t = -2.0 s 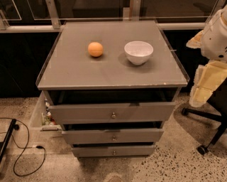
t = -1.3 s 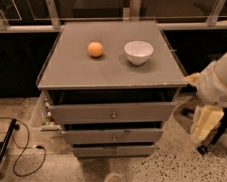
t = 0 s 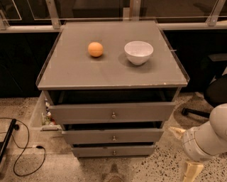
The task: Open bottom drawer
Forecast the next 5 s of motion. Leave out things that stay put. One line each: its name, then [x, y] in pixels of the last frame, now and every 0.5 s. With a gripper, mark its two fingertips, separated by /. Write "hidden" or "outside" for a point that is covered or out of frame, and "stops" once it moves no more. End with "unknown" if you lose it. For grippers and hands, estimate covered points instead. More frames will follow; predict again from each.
robot gripper: [169, 128]/[186, 181] [160, 134]/[173, 181] [149, 139]/[161, 181] [148, 142]/[158, 181] [148, 143]/[157, 181] [147, 144]/[155, 181] [145, 145]/[151, 180] [141, 146]/[146, 180] [140, 147]/[143, 180] [139, 146]/[142, 179] [137, 143]/[139, 175]

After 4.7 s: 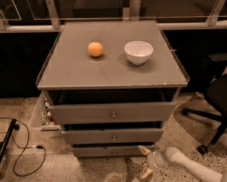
robot gripper: [138, 146]/[142, 178] [137, 143]/[139, 173] [137, 142]/[138, 169] [138, 141]/[138, 167] [138, 141]/[137, 166] [138, 141]/[137, 165] [138, 141]/[137, 165] [136, 143]/[135, 160] [133, 145]/[132, 155] stops

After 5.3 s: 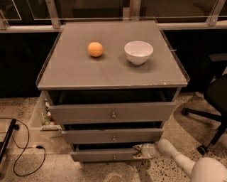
grey wooden drawer with metal knob: [113, 152] [113, 153] [113, 155] [113, 156] [113, 156] [113, 157] [113, 157] [113, 157] [113, 158] [113, 159] [113, 160]
robot gripper: [133, 147]/[133, 157] [134, 147]/[135, 159] [136, 149]/[137, 161] [138, 153]/[138, 163] [138, 153]/[138, 164] [138, 154]/[139, 165] [139, 154]/[140, 168] [139, 152]/[143, 173] [140, 154]/[144, 173] [141, 159]/[142, 171] [142, 162]/[143, 173]

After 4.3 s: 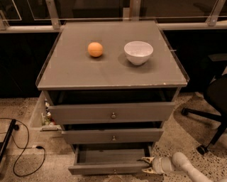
grey wooden drawer with metal knob: [113, 159] [113, 160] [113, 160] [113, 161] [113, 161] [113, 161] [114, 162] stops
robot gripper: [141, 159]/[142, 170] [142, 161]/[142, 172] [142, 162]/[143, 173] [143, 163]/[143, 174] [143, 163]/[143, 174] [142, 163]/[144, 175] [143, 165]/[144, 176] [143, 166]/[145, 178] [144, 168]/[145, 179] [145, 163]/[148, 180] [145, 159]/[150, 181]

